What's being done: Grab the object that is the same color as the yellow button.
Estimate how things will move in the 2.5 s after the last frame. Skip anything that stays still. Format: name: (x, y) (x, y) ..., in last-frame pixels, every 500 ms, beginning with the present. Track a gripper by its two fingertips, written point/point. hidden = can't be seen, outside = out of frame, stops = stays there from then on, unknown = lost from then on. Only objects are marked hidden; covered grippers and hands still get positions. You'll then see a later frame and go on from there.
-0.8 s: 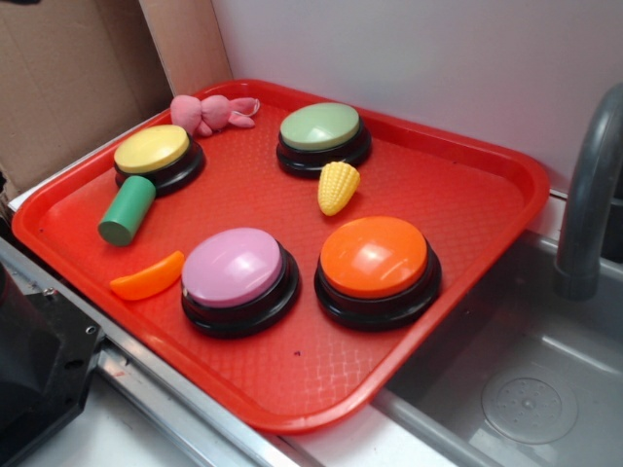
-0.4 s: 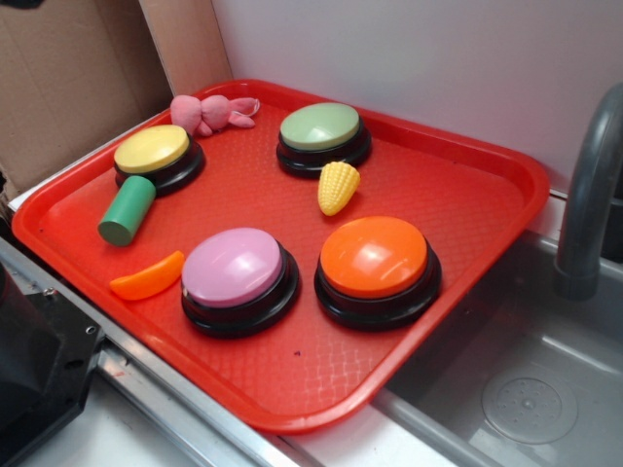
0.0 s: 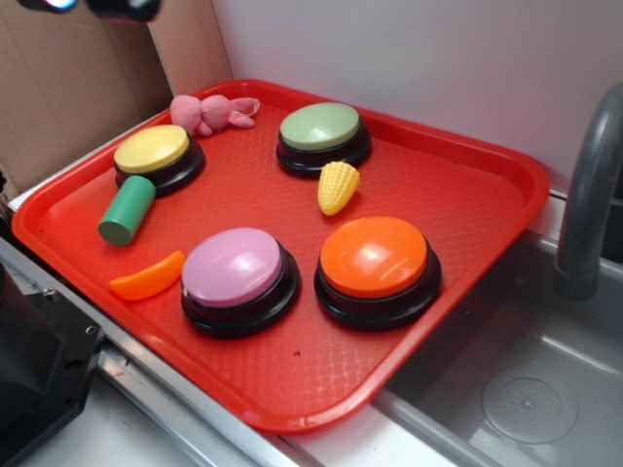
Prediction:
robot's right gripper: (72, 11)/(137, 15) (193, 77)/(274, 73) (255, 145)/(331, 140) (282, 187)/(352, 185) (302, 201)/(369, 199) (311, 197)/(362, 197)

